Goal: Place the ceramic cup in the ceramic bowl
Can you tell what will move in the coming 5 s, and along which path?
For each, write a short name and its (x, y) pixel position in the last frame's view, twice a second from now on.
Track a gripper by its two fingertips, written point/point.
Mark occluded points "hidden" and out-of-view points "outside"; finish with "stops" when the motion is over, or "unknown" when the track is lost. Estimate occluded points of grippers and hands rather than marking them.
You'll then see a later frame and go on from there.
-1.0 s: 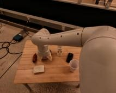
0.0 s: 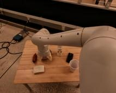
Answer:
white cup: (74, 65) (74, 65) (74, 65) (74, 65) (74, 65) (74, 65) (74, 65) (74, 65) (73, 64) (70, 59) (64, 54)
robot's right gripper: (40, 62)/(51, 60) (40, 62)/(51, 60) (40, 62)/(51, 60) (45, 60)/(57, 60) (55, 60)/(66, 61) (61, 61)/(71, 63) (63, 62)/(74, 64) (65, 64)/(72, 65) (69, 63)/(69, 64) (65, 59)/(66, 60) (59, 56)/(59, 55)

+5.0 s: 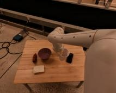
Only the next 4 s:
white cup: (64, 54) (58, 50) (50, 49) (46, 48) (45, 50) hidden hidden hidden (46, 52)
robot's right gripper: (59, 56)/(59, 55) (53, 53)/(54, 53) (47, 52)/(47, 51) (43, 50)/(44, 50) (42, 52)/(43, 52) (40, 55)/(45, 52) (38, 57)/(46, 50) (37, 57)/(46, 50) (37, 54)/(46, 48)

